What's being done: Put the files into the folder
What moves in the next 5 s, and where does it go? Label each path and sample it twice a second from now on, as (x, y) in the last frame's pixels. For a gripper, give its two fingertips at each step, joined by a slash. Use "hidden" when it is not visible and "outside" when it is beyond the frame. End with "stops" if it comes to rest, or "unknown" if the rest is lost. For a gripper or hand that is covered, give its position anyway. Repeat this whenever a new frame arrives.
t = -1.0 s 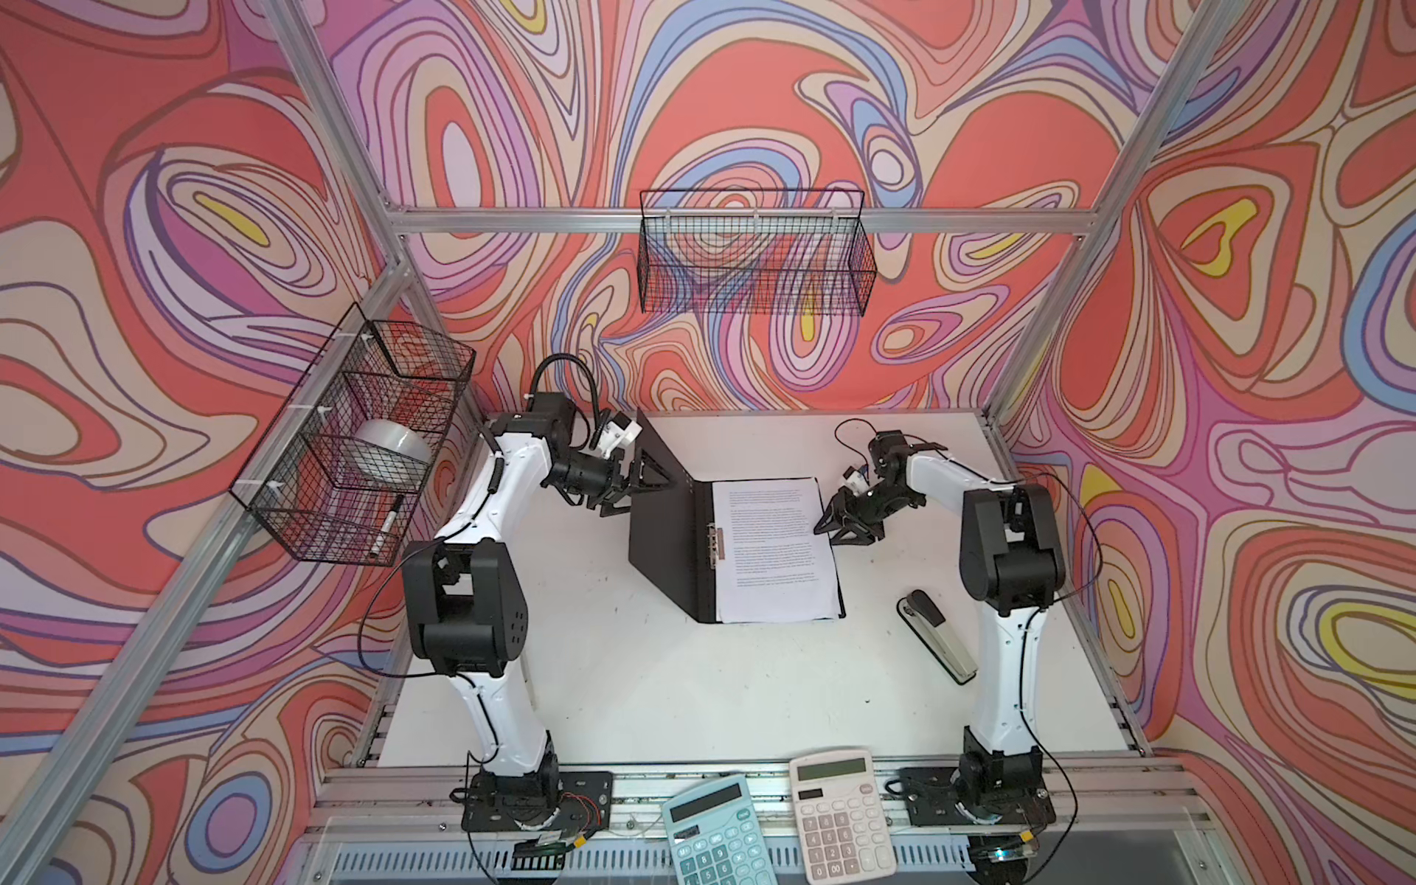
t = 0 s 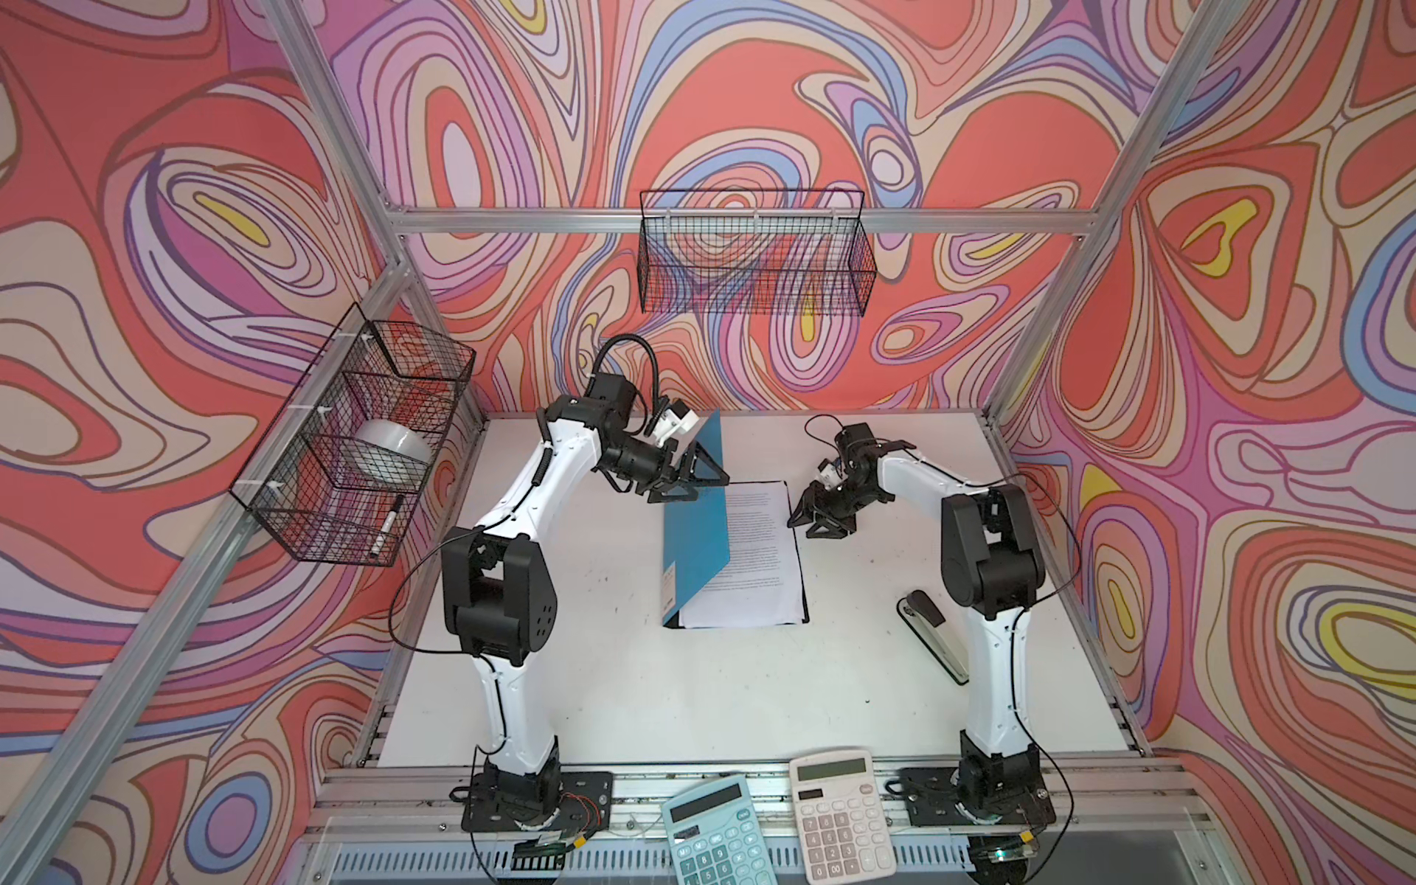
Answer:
robot's left gripper: (697, 496)/(726, 481) (708, 502)/(737, 488) (705, 506)/(736, 492) (668, 511)/(711, 508) (644, 538)/(692, 533) (651, 551)/(697, 543) (626, 532)/(673, 527) (564, 553)/(617, 555) (529, 549)/(583, 544) (546, 546)/(596, 545) (552, 542)/(602, 544)
robot's right gripper: (789, 525)/(807, 535) (788, 508)/(805, 517) (787, 507)/(804, 517) (816, 498)/(836, 504) (791, 537)/(809, 546) (778, 560)/(796, 568) (790, 538)/(813, 544) (833, 496)/(881, 500) (891, 514)/(946, 518) stops

